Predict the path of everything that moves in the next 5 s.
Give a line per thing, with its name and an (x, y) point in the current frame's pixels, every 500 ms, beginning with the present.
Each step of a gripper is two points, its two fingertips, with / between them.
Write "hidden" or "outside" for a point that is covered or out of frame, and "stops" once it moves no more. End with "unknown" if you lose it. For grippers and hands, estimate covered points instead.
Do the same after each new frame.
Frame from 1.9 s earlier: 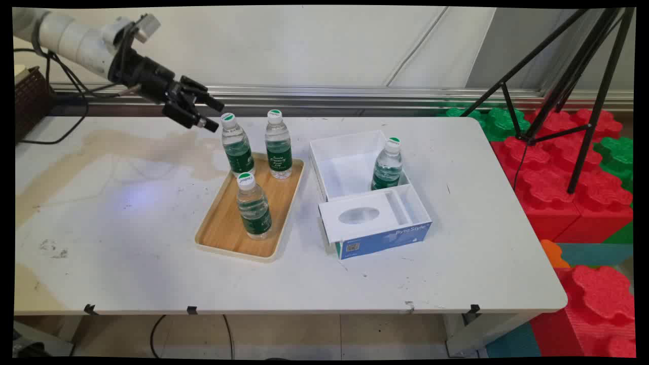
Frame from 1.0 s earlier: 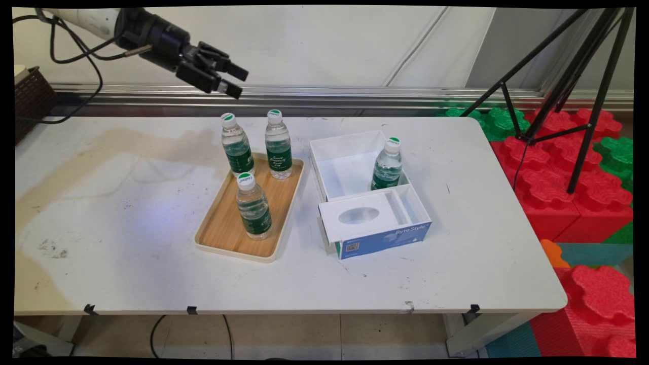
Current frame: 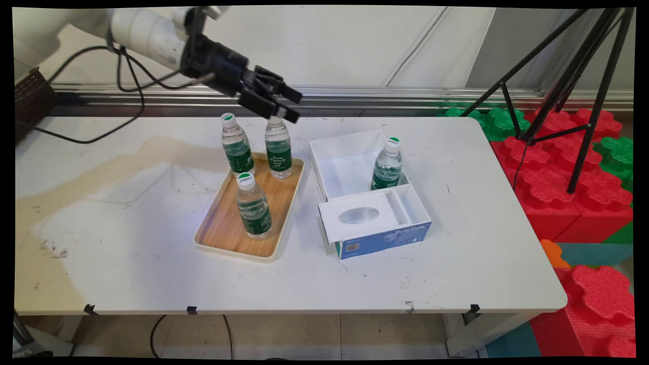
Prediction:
black two-finger gripper: (297, 119)/(301, 98) (324, 140)/(324, 119) (346, 157)/(345, 136) (365, 161)/(362, 140) (376, 165)/(372, 143) (383, 169)/(379, 147) (388, 174)/(384, 151) (394, 177)/(389, 154) (398, 177)/(394, 156) (399, 176)/(396, 158) (393, 171)/(392, 155)

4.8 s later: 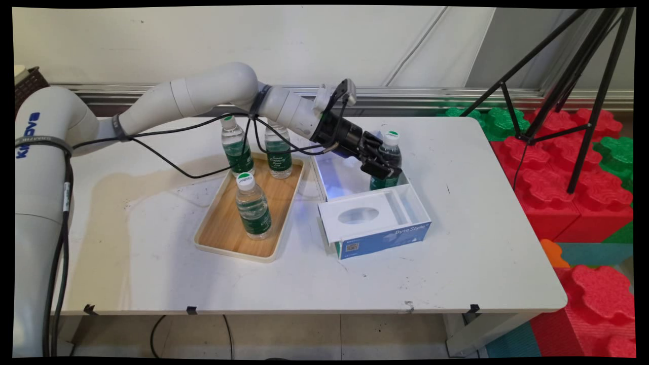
clear water bottle with green label: (385, 168) (374, 158) (363, 147) (351, 127) (338, 105) (324, 83) (306, 67) (277, 69) (246, 89) (231, 112) (218, 136)
black two-finger gripper: (398, 175)/(396, 159) (386, 164)/(386, 148) (375, 154)/(375, 136) (362, 133)/(363, 116) (349, 110)/(351, 95) (335, 86)/(339, 72) (317, 68)/(324, 55) (288, 69)/(297, 57) (255, 91)/(266, 79) (238, 115)/(249, 100) (224, 140)/(235, 122)

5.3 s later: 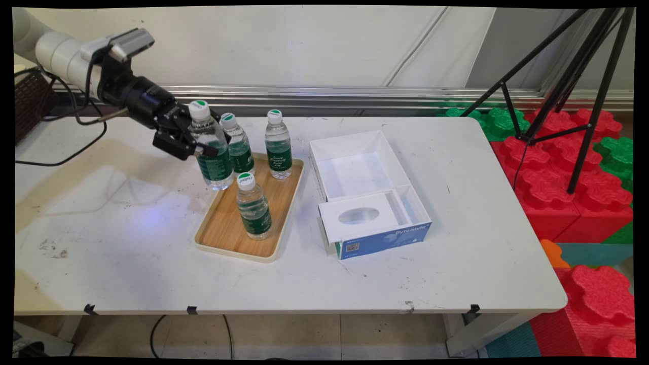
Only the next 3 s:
clear water bottle with green label: (211, 148) (216, 154) (220, 160) (223, 165) (225, 171) (224, 177) (224, 179)
black two-finger gripper: (216, 153)/(227, 133) (222, 161)/(232, 141) (227, 168)/(236, 148) (231, 172)/(239, 152) (232, 179)/(240, 159) (230, 187)/(238, 164) (227, 192)/(236, 164)

